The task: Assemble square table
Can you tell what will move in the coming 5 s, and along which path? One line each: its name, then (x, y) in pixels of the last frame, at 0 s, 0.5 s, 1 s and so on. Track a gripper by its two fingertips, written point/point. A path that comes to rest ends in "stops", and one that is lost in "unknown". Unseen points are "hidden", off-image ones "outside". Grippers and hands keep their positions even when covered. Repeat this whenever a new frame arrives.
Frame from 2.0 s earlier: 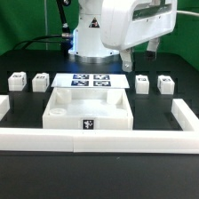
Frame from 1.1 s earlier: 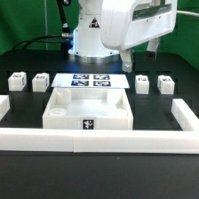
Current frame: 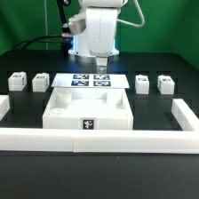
white square tabletop: (88, 109) (88, 109) (88, 109) (89, 110) (90, 110) (97, 112) (126, 116) (140, 117) stops
gripper: (103, 72)/(104, 63) (97, 81)/(95, 73) (85, 103)/(86, 92) (85, 100)/(85, 95) (85, 98)/(85, 97) (87, 98)/(87, 97) (117, 105)/(117, 104) (131, 105)/(131, 104) (128, 109)/(127, 102) (129, 112)/(126, 99) (129, 111)/(127, 98)

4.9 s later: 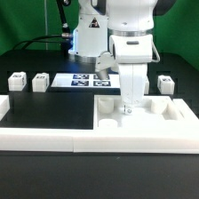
gripper: (129, 112)/(126, 99) (140, 79)/(145, 70) (156, 68)/(174, 63) (160, 73)/(186, 70) (161, 76)/(189, 75) (163, 81)/(190, 82) (159, 81)/(185, 81) (160, 81)/(185, 82) (159, 83)/(184, 85) (161, 84)/(178, 85) (164, 84)/(175, 85)

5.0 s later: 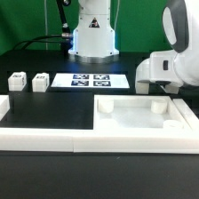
white table leg: (169, 84) (166, 63) (166, 56) (166, 54) (166, 48) (167, 49) (167, 55) (174, 76) (177, 93) (176, 102) (176, 106)
gripper: (164, 84)/(175, 85) (163, 73)/(174, 73) (160, 60)/(172, 59) (154, 42)/(168, 39) (156, 43)/(170, 41) (162, 45)/(179, 43) (153, 49)/(170, 48) (171, 71)/(187, 70) (169, 91)/(185, 89) (168, 99)/(184, 97) (167, 105)/(182, 103)

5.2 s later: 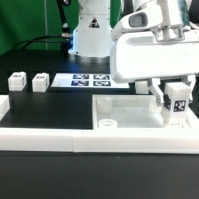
white square tabletop: (138, 117) (138, 117) (138, 117) (138, 117) (138, 117) (138, 117) (139, 117) (141, 116) (142, 117) stops
white table leg: (176, 107) (176, 107) (176, 107) (176, 107) (176, 107) (176, 107) (176, 107) (176, 107) (179, 108) stops
gripper: (167, 105)/(182, 103) (160, 106)/(189, 103) (157, 106)/(191, 102) (157, 87)/(192, 83) (161, 87)/(197, 80) (161, 97)/(197, 89) (159, 101)/(195, 94) (169, 99)/(186, 97) (172, 98)/(188, 101) (176, 97)/(185, 104) (169, 95)/outside

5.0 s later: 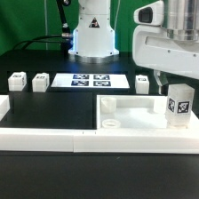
gripper: (169, 95)/outside (165, 98)/outside (161, 103)/(197, 98) (171, 101)/(189, 101) (174, 99)/(187, 105) (175, 99)/(184, 105) (171, 92)/outside (163, 96)/outside (157, 101)/(193, 99) (166, 100)/(184, 100) (173, 96)/(189, 101)

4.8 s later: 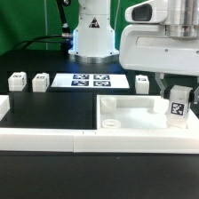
gripper: (170, 99)/(189, 101) (173, 97)/(184, 103) (173, 96)/(178, 103) (177, 92)/outside (167, 97)/outside (167, 106)/outside (173, 106)/(191, 108) (172, 105)/(187, 109) (172, 106)/(177, 111) (174, 105)/(180, 113) (168, 106)/outside

